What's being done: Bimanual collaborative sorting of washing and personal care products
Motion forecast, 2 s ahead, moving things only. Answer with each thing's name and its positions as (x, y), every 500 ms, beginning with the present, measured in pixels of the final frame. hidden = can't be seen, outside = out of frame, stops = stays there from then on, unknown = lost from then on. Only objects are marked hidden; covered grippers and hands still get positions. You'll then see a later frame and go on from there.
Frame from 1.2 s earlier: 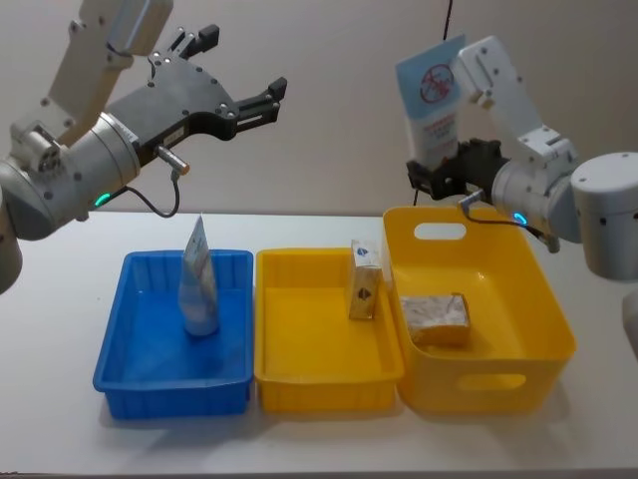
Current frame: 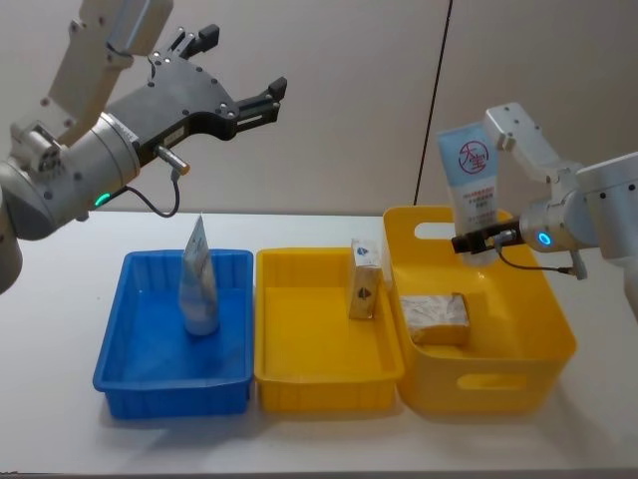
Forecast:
blue and white lotion tube: (472, 192) (473, 194) (458, 218) (436, 251) (436, 251)

